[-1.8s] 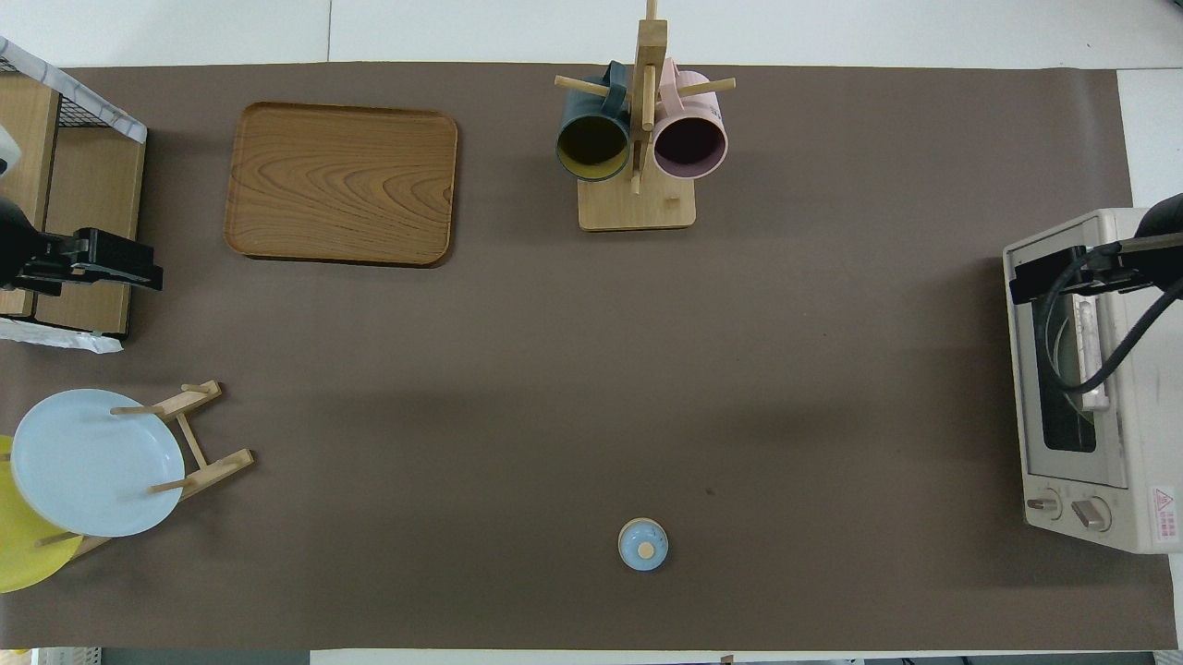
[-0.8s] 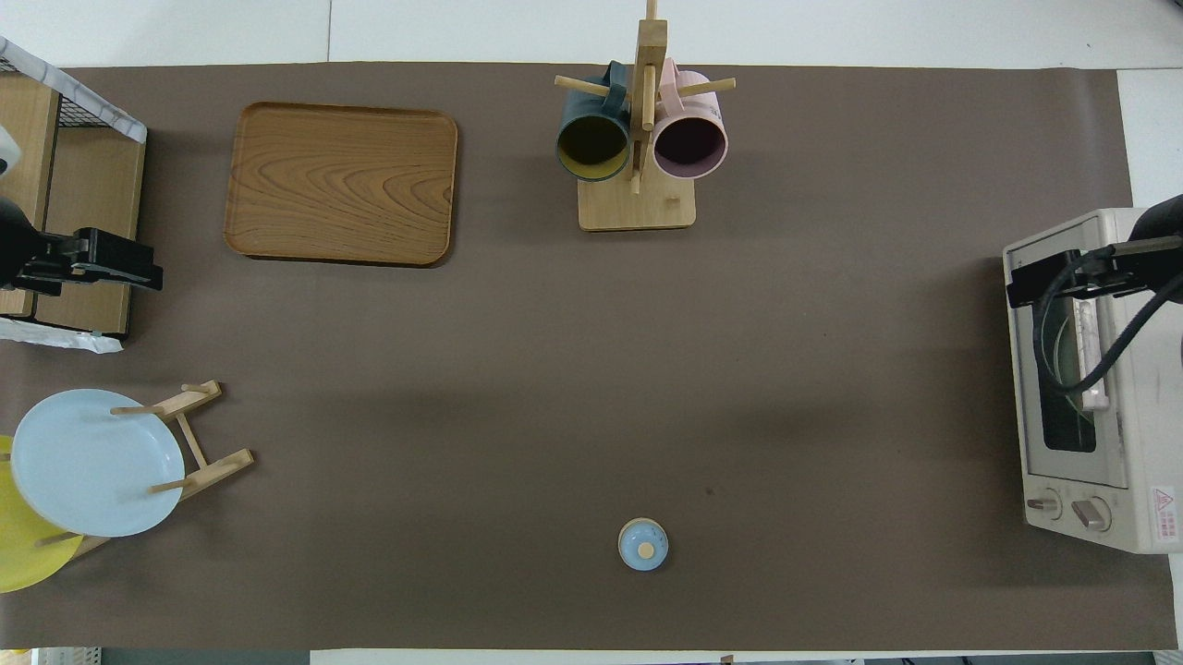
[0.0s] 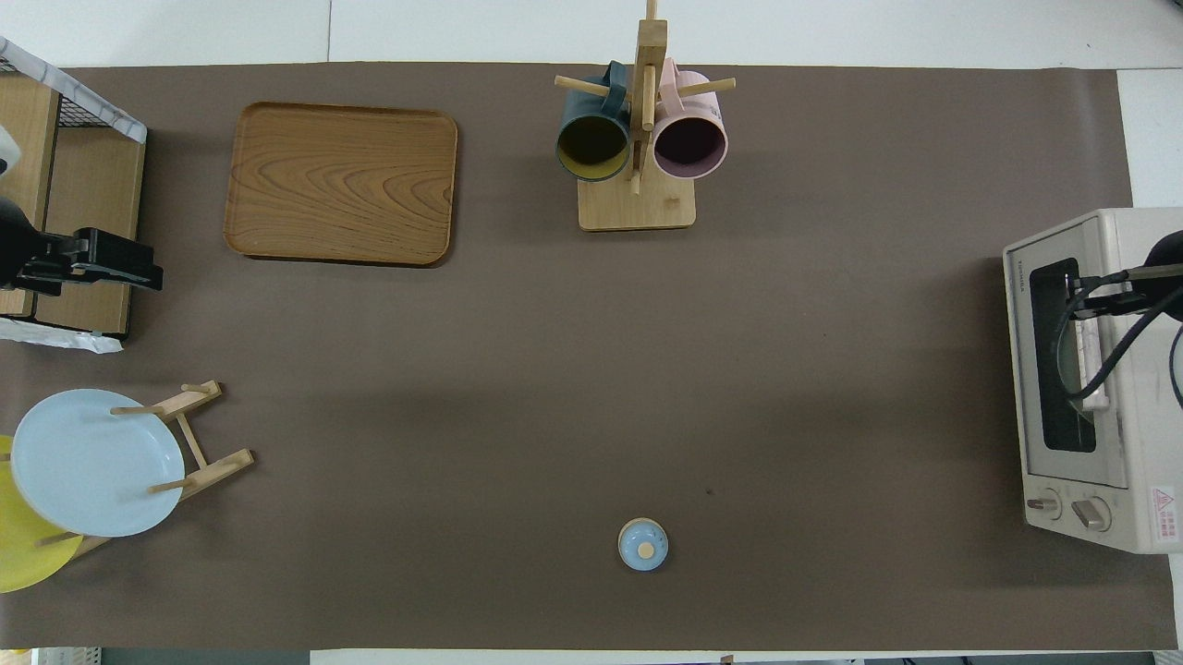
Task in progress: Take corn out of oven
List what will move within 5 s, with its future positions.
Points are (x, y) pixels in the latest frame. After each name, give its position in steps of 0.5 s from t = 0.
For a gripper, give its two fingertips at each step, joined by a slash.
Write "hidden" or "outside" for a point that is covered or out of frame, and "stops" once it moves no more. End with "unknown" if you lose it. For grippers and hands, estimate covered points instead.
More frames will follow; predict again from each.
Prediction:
toaster oven door: (1067, 351) (1067, 351) (1067, 351) (1059, 352) (1032, 354) (997, 356) (972, 359) (961, 361) stops
robot's right gripper: (1078, 308)/(1077, 308) (1091, 337)/(1090, 337) (1091, 349)/(1090, 350) (1087, 351)/(1086, 351) (1022, 353)/(1022, 353) (957, 355)/(956, 355) (909, 349)/(908, 350) (890, 353)/(890, 353) (886, 351)/(885, 351) (925, 327)/(895, 330) (1022, 347)/(957, 347)

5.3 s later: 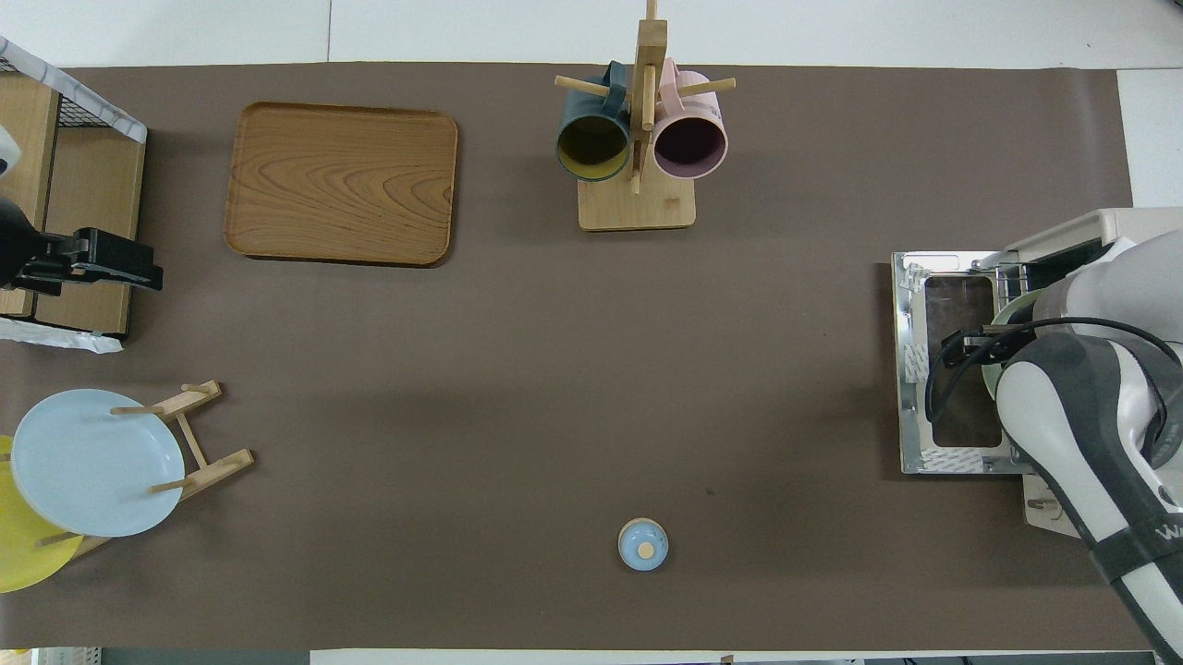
light green plate: (1050, 357) (1050, 357) (1049, 360) (1047, 374) (1028, 371) hidden (749, 362) (679, 369) (634, 371) hidden (630, 373)
yellow corn cob: hidden (1050, 349) (1050, 349) hidden hidden hidden (765, 360) (693, 369) (646, 374) hidden (630, 371)
robot's left gripper: (149, 276)/(52, 282) (149, 276)/(52, 282) (148, 276)/(52, 282) (149, 276)/(52, 282) (152, 276)/(55, 281) (154, 276)/(57, 281) (157, 274)/(61, 279) (158, 272)/(62, 278) (162, 271)/(68, 276) (166, 273)/(71, 278) (278, 294)/(189, 285)
robot's right gripper: (1003, 360)/(951, 360) (998, 376)/(950, 375) (1002, 381)/(976, 382) (983, 390)/(977, 390) (955, 386)/(953, 386) (842, 379)/(840, 379) (688, 367)/(686, 367) (578, 355)/(576, 355) (566, 370)/(564, 370) (595, 352)/(539, 345) (753, 348)/(698, 347)

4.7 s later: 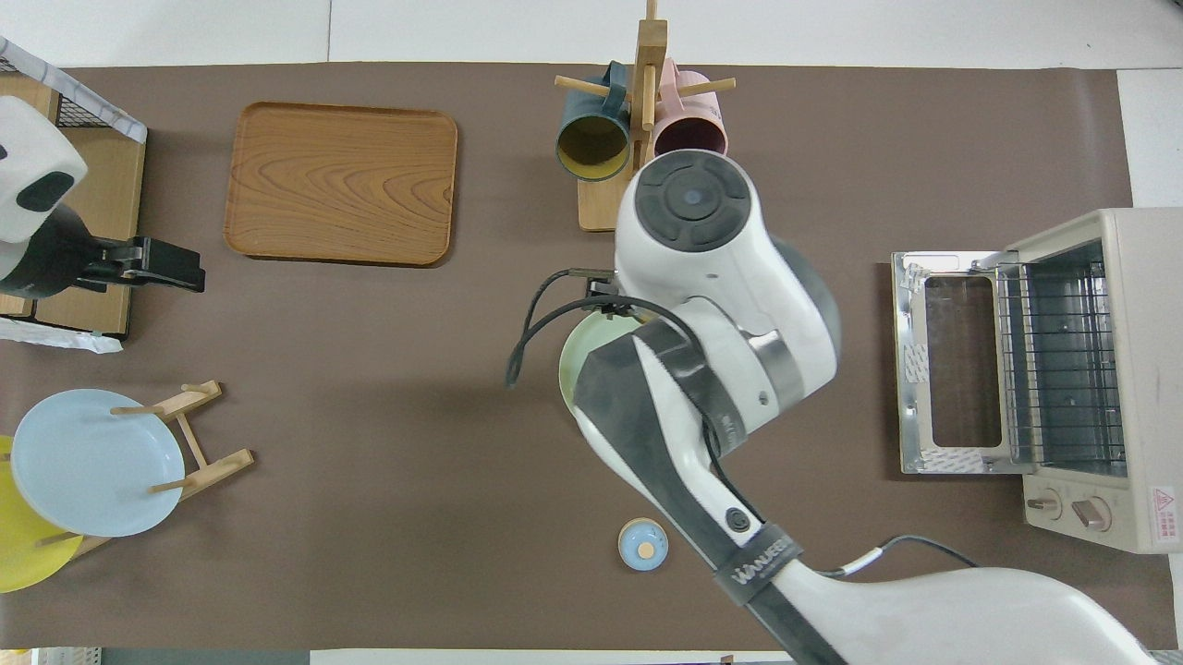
toaster oven door: (958, 362) (958, 362) (958, 362) (958, 362) (958, 362) (960, 361) (989, 356) (1050, 352) (1067, 351) stops
yellow corn cob: hidden (630, 371) (630, 371) (630, 371) hidden (630, 371) (629, 371) (614, 364) (487, 297) (374, 219) (342, 179)
robot's left gripper: (192, 277)/(99, 278) (381, 316)/(299, 298) (557, 361)/(489, 331) (643, 369)/(581, 337) (673, 401)/(616, 367) (664, 394)/(608, 361) (654, 394)/(615, 372) (640, 381)/(605, 365) (505, 301)/(464, 295) (386, 225)/(347, 229) (362, 182)/(328, 188)
robot's right gripper: (691, 323)/(615, 315) (776, 387)/(751, 387) (868, 399)/(865, 399) (871, 406)/(869, 407) (887, 407)/(885, 408) (895, 410)/(893, 410) (957, 404)/(955, 405) (1090, 404)/(1085, 405) (1126, 383)/(1116, 386) (1114, 329)/(1098, 333) (1099, 321)/(1036, 331)

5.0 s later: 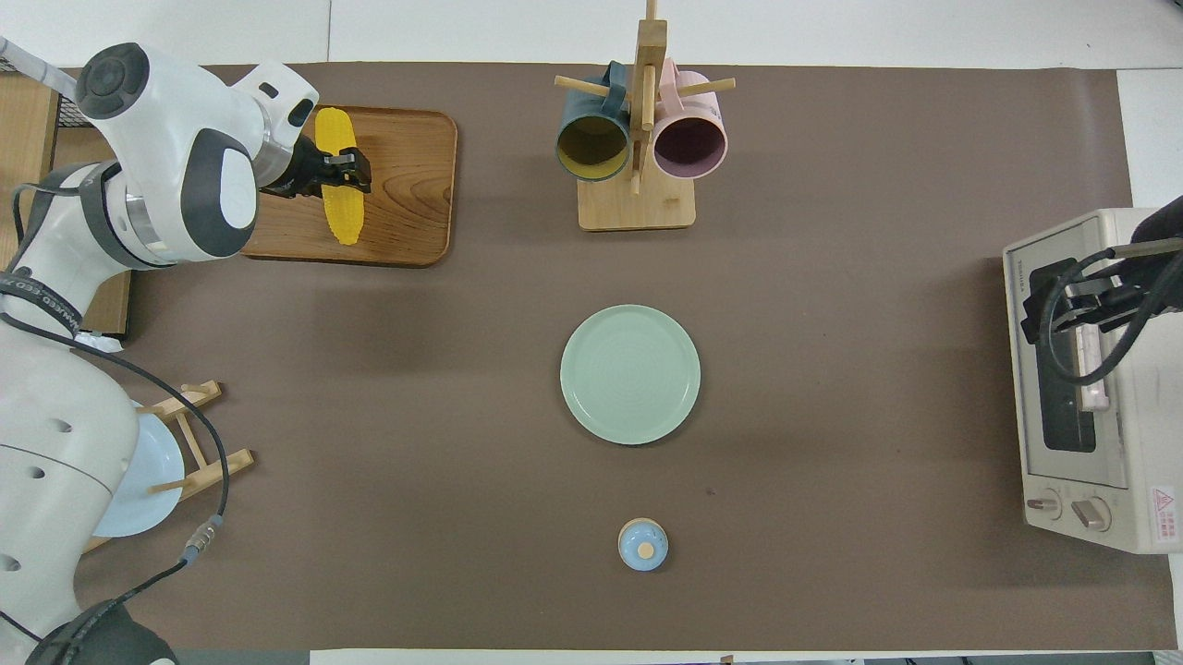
robot's left gripper: (360, 180)/(326, 187) (366, 183)/(332, 190) (370, 181)/(322, 191) (359, 164)/(298, 175) (270, 146)/(197, 161) (189, 176)/(100, 190) (143, 231)/(44, 245) (137, 282)/(34, 291) (151, 290)/(49, 296) stops
robot's right gripper: (1103, 320)/(1033, 331) (1134, 334)/(1030, 351) (1167, 318)/(1063, 326) stops

